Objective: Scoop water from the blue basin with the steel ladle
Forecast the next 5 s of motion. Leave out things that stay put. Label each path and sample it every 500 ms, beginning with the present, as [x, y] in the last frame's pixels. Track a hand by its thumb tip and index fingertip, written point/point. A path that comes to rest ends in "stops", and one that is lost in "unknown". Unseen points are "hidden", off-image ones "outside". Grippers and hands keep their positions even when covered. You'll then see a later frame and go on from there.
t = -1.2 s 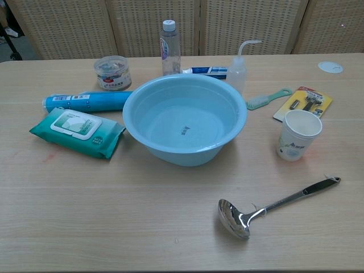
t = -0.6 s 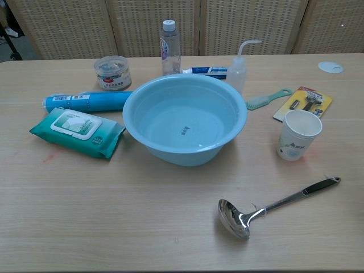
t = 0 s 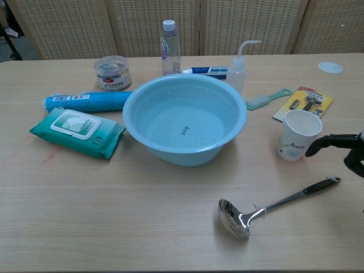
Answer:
steel ladle: [266, 208] [266, 208] [266, 208] [266, 208] [266, 208] [267, 210] [270, 221] [261, 208] [253, 191] [239, 164] [214, 122]
right robot hand: [363, 211]/[307, 155] [340, 208]/[292, 168] [328, 201]/[296, 178] [325, 198]/[305, 184] [326, 197]/[306, 183] [323, 197]/[309, 187] [322, 197]/[314, 190] [323, 188]/[314, 179] [325, 175]/[315, 164] [314, 145]/[304, 135] [285, 106]/[277, 97]

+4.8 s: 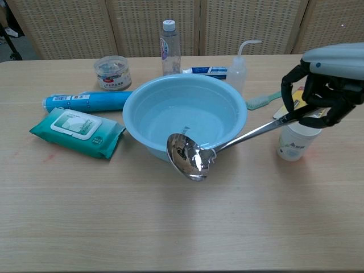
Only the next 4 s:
steel ladle: [226, 142] [196, 91] [192, 84] [192, 97] [201, 106] [198, 115] [202, 109] [201, 90] [198, 84]
right robot hand: [301, 121]/[291, 111] [260, 84]/[256, 75] [251, 72]/[247, 63] [244, 76]/[238, 68] [248, 78]/[240, 70] [251, 93]/[244, 85] [258, 90]/[252, 82] [258, 73]/[253, 64] [257, 67]/[251, 57]

